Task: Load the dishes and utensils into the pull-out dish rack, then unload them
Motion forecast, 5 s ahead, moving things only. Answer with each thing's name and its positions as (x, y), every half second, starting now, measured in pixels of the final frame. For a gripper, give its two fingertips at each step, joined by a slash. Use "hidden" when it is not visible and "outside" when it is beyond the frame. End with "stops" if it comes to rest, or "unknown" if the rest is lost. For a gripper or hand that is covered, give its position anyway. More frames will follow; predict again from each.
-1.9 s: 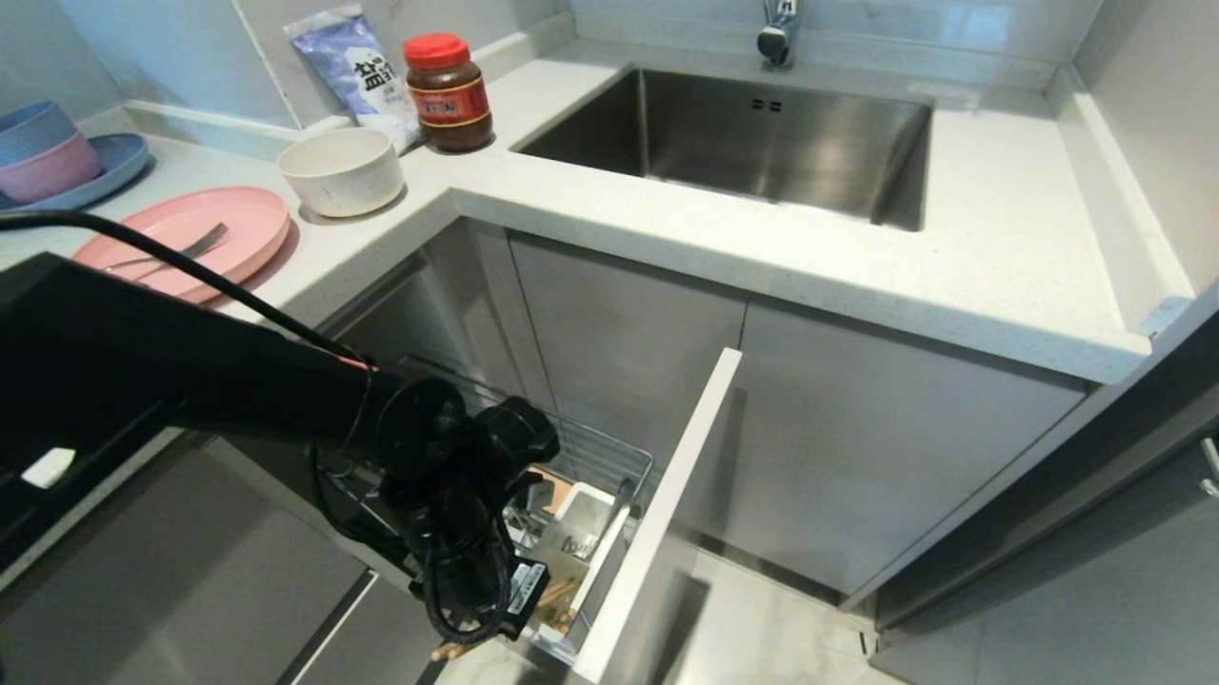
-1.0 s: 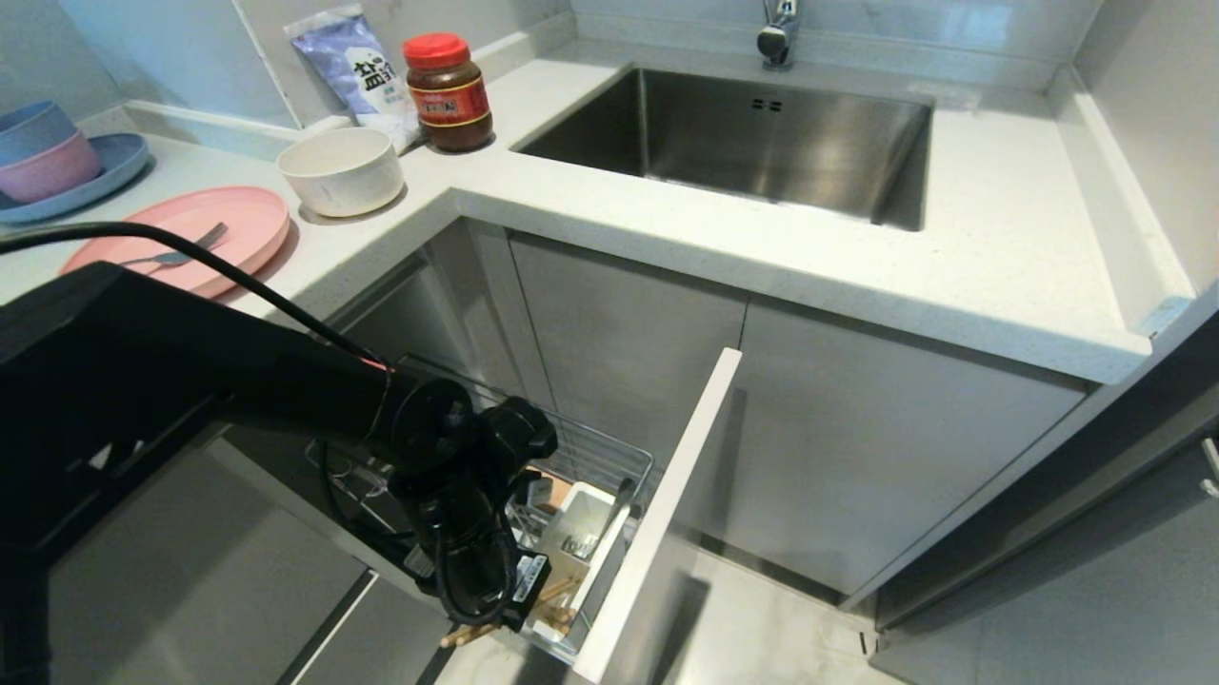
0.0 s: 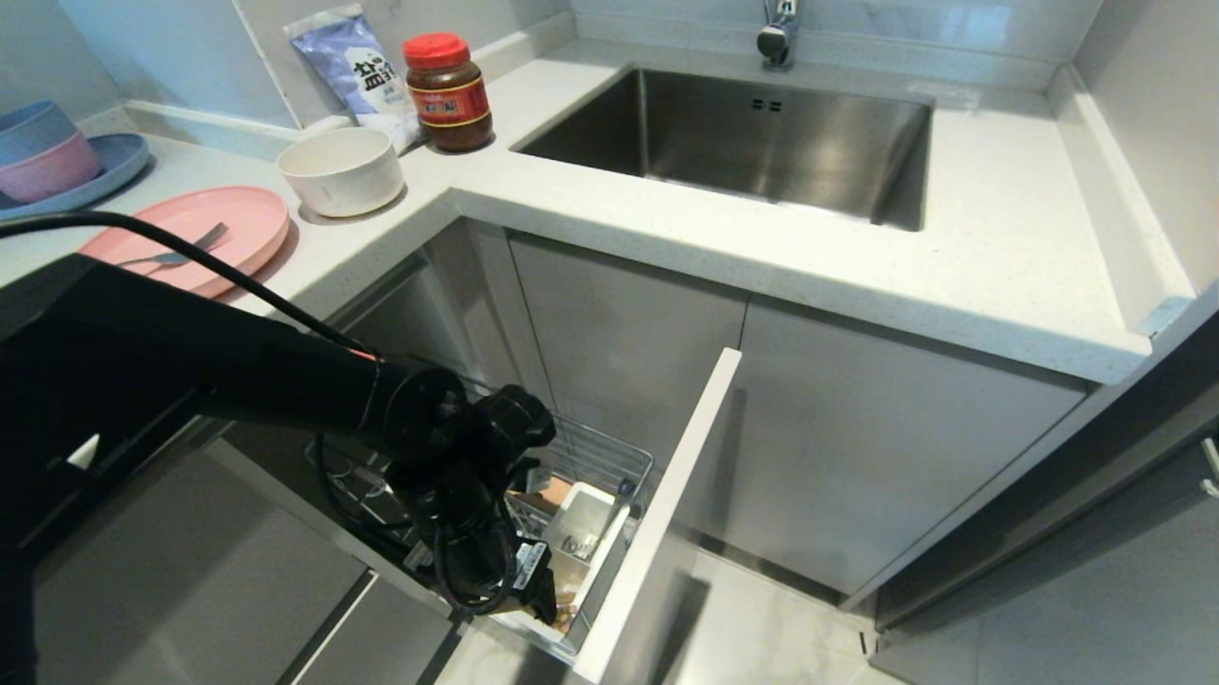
robot's left gripper: (480, 600)/(551, 622) (457, 554)/(520, 572) (423, 501)/(425, 501) (258, 383)/(260, 384) outside outside outside outside outside outside outside

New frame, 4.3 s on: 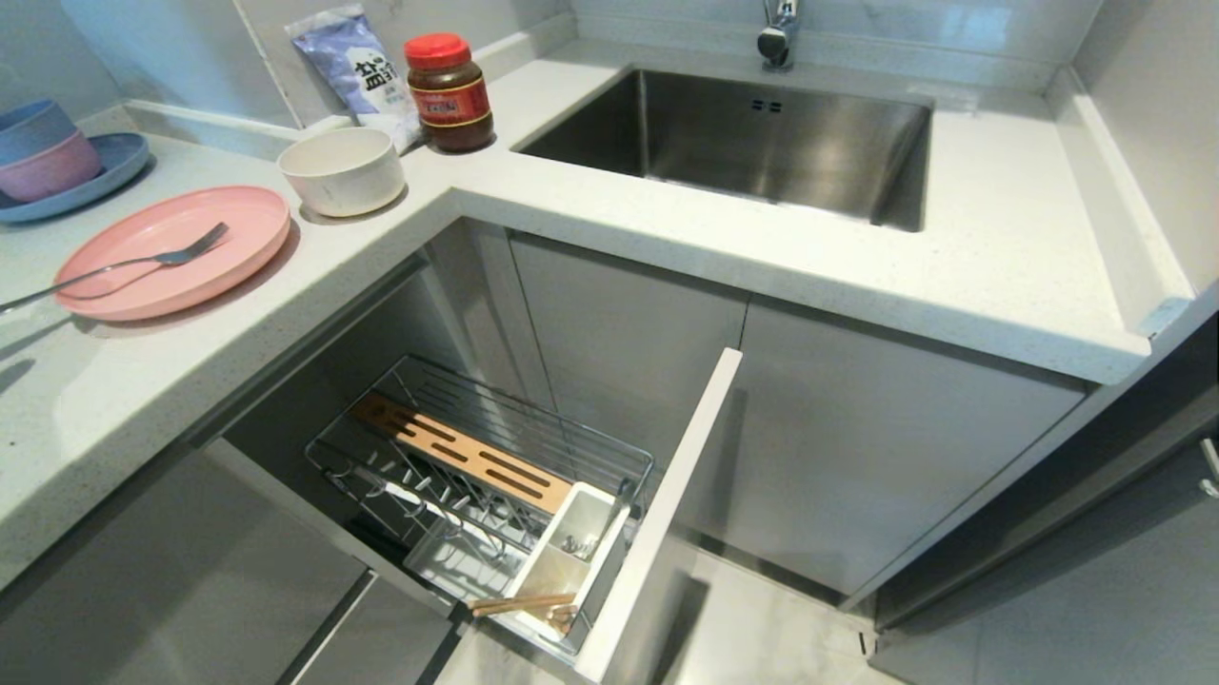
robot's left gripper: outside outside (21, 278)/(21, 278) (26, 271)/(50, 269) (63, 266)/(100, 269) (85, 269)/(125, 273) (75, 248)/(146, 273) (95, 243)/(166, 272) (103, 253)/(174, 281) (111, 261)/(180, 288) (118, 261)/(186, 287)

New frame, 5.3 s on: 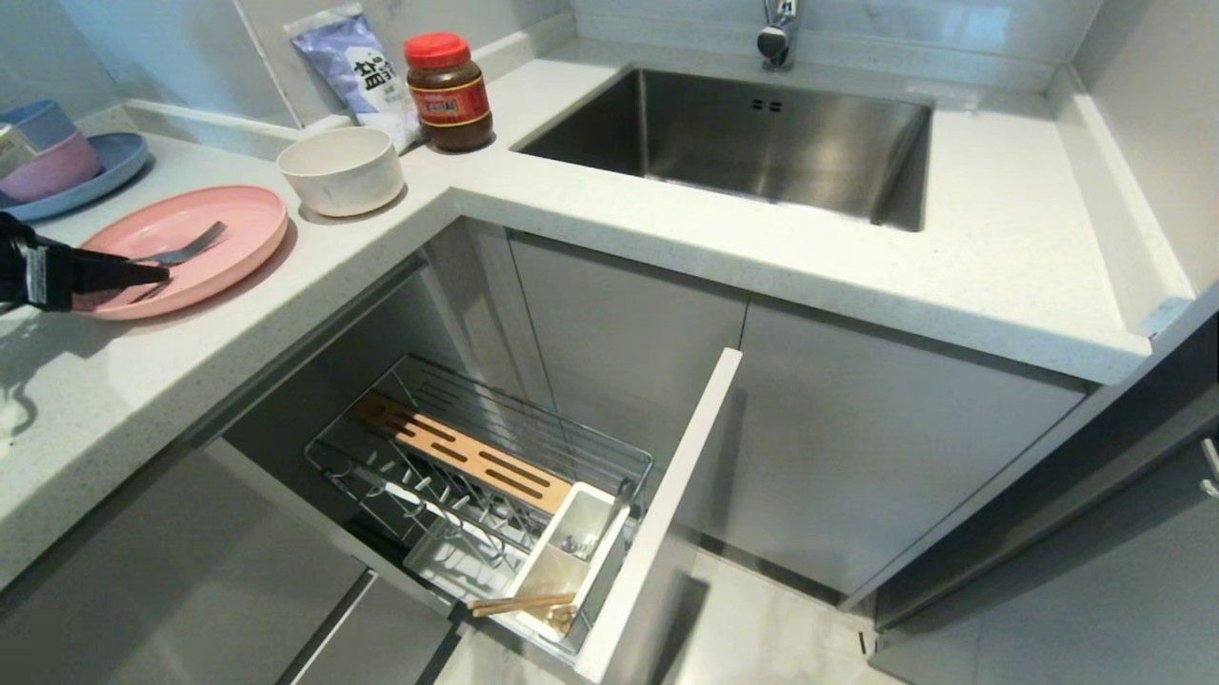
metal fork: (114, 264) (101, 248) (87, 231) (32, 106) (117, 186) (226, 422) (336, 486) (415, 500) (471, 512) (501, 516) (523, 517)
robot's left gripper: (133, 266)/(171, 281) (155, 272)/(157, 273) (137, 246)/(140, 247) (43, 111)/(45, 110) (192, 174)/(193, 171) (318, 458)/(321, 457) (423, 491)/(426, 490) (480, 525)/(483, 524) (517, 535)/(520, 534) (536, 546)/(539, 545) (558, 542)/(561, 541)

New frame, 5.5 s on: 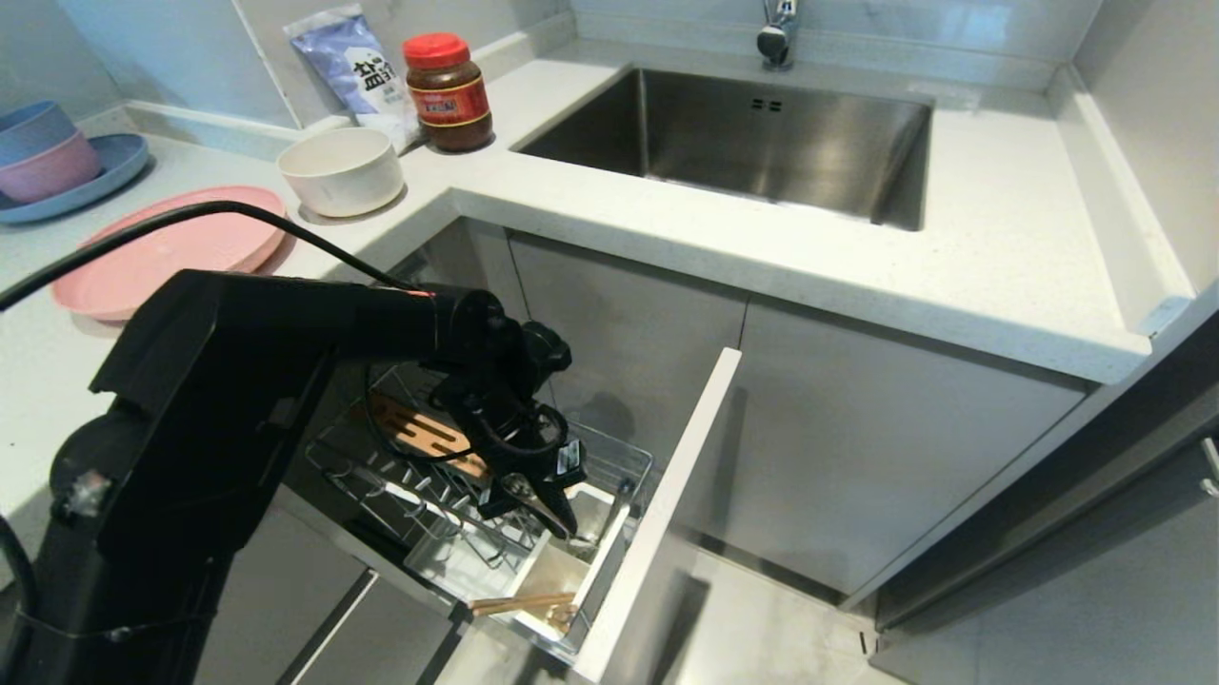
metal fork: (543, 518) (544, 518) (546, 519) (546, 523) (544, 534) (544, 541) stops
robot's left gripper: (571, 533)/(574, 532) (569, 533)/(572, 532) (571, 530)/(573, 529) (566, 535)/(579, 530) (544, 536)/(598, 518) (535, 537)/(610, 511) (528, 530)/(615, 500) (538, 513)/(601, 489) (586, 513)/(588, 512) (602, 525)/(603, 524) (609, 543)/(611, 542)

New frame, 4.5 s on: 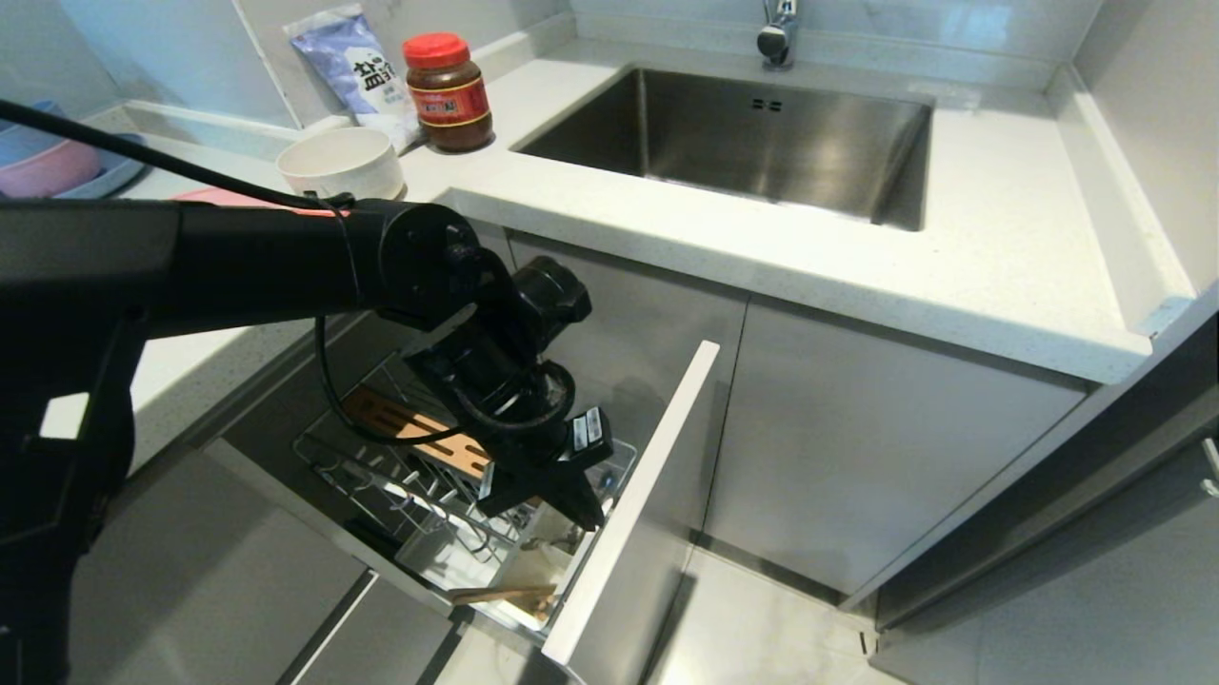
wooden chopsticks: (501, 594) (503, 595) (525, 605) stops
metal fork: (547, 542) (548, 543) (569, 554) stops
robot's left gripper: (601, 525)/(603, 524) (609, 542)/(611, 541) (623, 563)/(625, 563) (624, 566)/(626, 565) (597, 542)/(599, 541) (555, 475)/(557, 474) (491, 382)/(493, 381) (347, 259)/(349, 258) (189, 137)/(191, 136) (198, 107)/(258, 104) (247, 120)/(334, 123)

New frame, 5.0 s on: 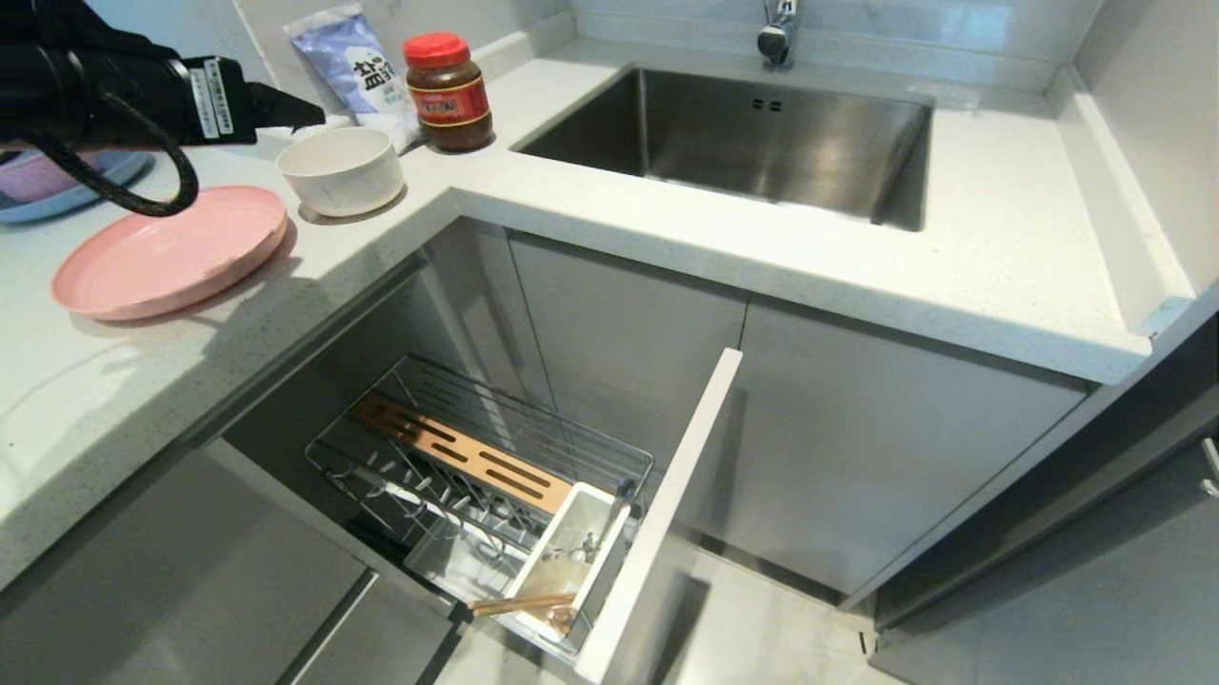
white bowl: (341, 171) (341, 171) (340, 171) (334, 166) (328, 164) (315, 164) (290, 135) (276, 114) (269, 99) (320, 213) (422, 315)
pink plate: (171, 251) (171, 251) (171, 251) (171, 251) (171, 251) (127, 272) (114, 278) stops
robot's left gripper: (247, 120)/(334, 123) (295, 135)/(381, 145) (319, 158)/(402, 171) (327, 170)/(408, 183) (339, 175)/(400, 184) (366, 170)/(367, 171) (346, 137)/(347, 137) outside outside (269, 129)/(268, 125) (381, 241)/(380, 239)

